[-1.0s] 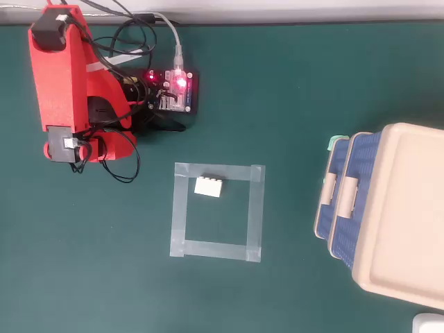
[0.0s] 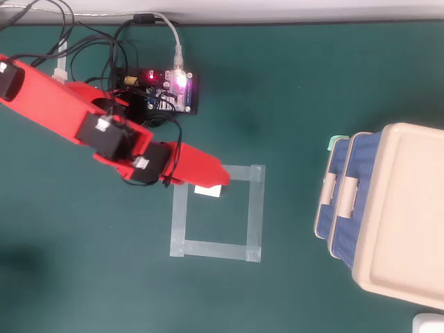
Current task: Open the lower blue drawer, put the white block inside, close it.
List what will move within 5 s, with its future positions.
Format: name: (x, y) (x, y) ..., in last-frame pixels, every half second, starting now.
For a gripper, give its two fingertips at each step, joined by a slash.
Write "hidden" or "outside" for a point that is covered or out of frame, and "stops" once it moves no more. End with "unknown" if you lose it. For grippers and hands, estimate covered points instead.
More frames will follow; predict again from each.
white block: (208, 187) (208, 187) (208, 187) (208, 187) (208, 187) (208, 187) (208, 187) (208, 187) (208, 187) hidden (225, 189)
blue drawer with beige handle: (371, 196) (371, 196) (371, 196) (371, 196) (343, 191) (320, 187) stops
gripper: (202, 178)/(220, 178) (275, 182)/(284, 181) (321, 193)/(329, 192) (335, 173)/(340, 172) (329, 181)/(331, 181) (276, 175)/(278, 176) (206, 170)/(218, 175) (187, 191)/(198, 174) (209, 200)/(216, 182) (208, 197)/(214, 181) (204, 197)/(210, 188)

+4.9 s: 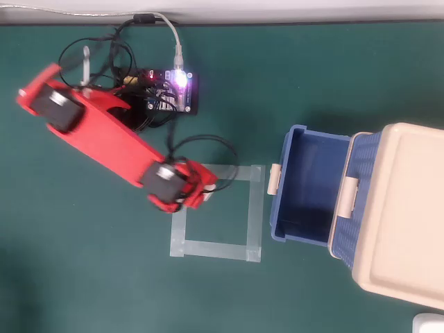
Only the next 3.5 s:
white block: (204, 189) (293, 186) (321, 179) (332, 178) (339, 178) hidden hidden hidden
blue drawer with beige handle: (318, 187) (318, 187) (321, 187) (333, 189) (353, 193) (371, 196) stops
gripper: (204, 189)/(209, 181) (306, 186)/(318, 180) (308, 184)/(328, 176) (228, 175)/(251, 171) (312, 189)/(333, 185) (150, 211)/(174, 211) (110, 145)/(128, 141) (112, 143)/(130, 141)

